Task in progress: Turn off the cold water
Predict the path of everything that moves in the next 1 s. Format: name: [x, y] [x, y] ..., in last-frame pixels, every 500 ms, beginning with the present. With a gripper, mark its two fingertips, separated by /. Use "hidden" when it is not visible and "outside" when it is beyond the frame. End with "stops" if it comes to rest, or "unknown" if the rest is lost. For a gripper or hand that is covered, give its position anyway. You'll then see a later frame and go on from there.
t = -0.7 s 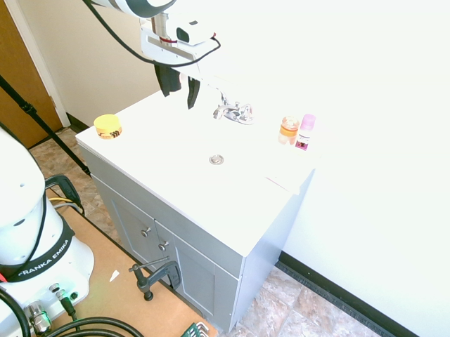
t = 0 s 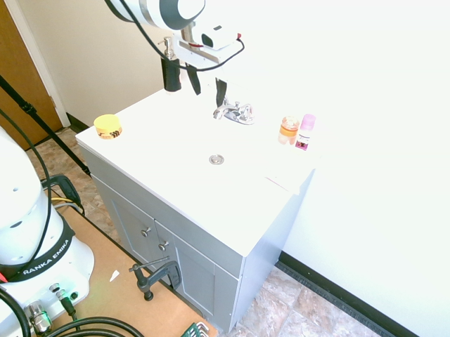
gripper: [225, 105]/[206, 95] [257, 111]/[240, 104] [266, 117]/[248, 111]

